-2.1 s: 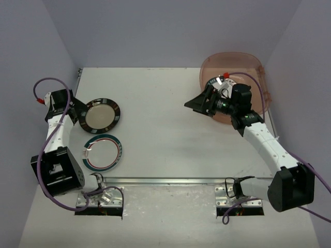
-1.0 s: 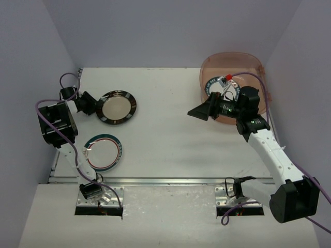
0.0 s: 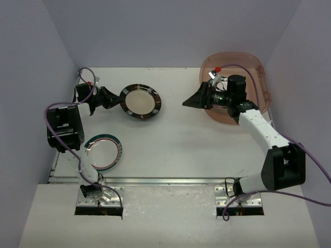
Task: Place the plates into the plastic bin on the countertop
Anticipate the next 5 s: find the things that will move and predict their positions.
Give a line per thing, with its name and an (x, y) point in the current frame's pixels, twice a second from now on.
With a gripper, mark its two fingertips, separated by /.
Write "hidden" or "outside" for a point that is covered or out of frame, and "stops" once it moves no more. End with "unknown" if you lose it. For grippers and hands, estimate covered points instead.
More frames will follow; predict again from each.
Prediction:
dark-rimmed beige plate: (140, 101) (154, 97) (174, 95) (212, 86) (227, 87) (227, 89) (225, 91) stops
robot's left gripper: (124, 99)/(124, 99) (135, 94)/(135, 94) (141, 96)/(144, 90) (112, 95)/(127, 91) (114, 114)/(130, 111) (115, 114)/(130, 112) (116, 114)/(130, 112) (116, 115)/(131, 112) (116, 115)/(131, 112) (114, 114)/(130, 111) (80, 96)/(98, 86)
robot's right gripper: (184, 103)/(190, 104) (178, 92)/(185, 95) (179, 99)/(179, 99) (233, 94)/(233, 94) (234, 96)/(234, 96) (234, 92)/(234, 94) (233, 79)/(237, 96) (224, 88)/(230, 104) (220, 89)/(225, 105) (219, 82)/(226, 98) (152, 101)/(165, 100)

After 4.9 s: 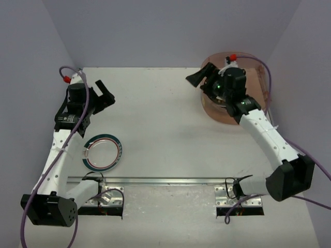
white plate with green and red rim: (102, 152) (102, 152) (102, 152) (107, 154) (155, 88) (211, 74) (227, 85) (227, 87) (225, 90) stops
robot's left gripper: (95, 105)/(112, 97) (55, 93)/(75, 80) (68, 100)/(88, 90) (69, 103)/(90, 93) (74, 107)/(94, 97) (96, 114)/(113, 108) (98, 122)/(115, 116) (98, 122)/(115, 116) (103, 122)/(120, 117) (104, 121)/(121, 116) (99, 110)/(117, 105)
robot's right gripper: (187, 78)/(199, 86) (127, 136)/(138, 134) (116, 150)/(124, 151) (119, 150)/(119, 150) (155, 95)/(155, 95) (232, 86)/(232, 86) (237, 88)/(237, 88) (233, 82)/(234, 97) (230, 74)/(233, 92) (223, 85)/(228, 101) (221, 85)/(237, 93)

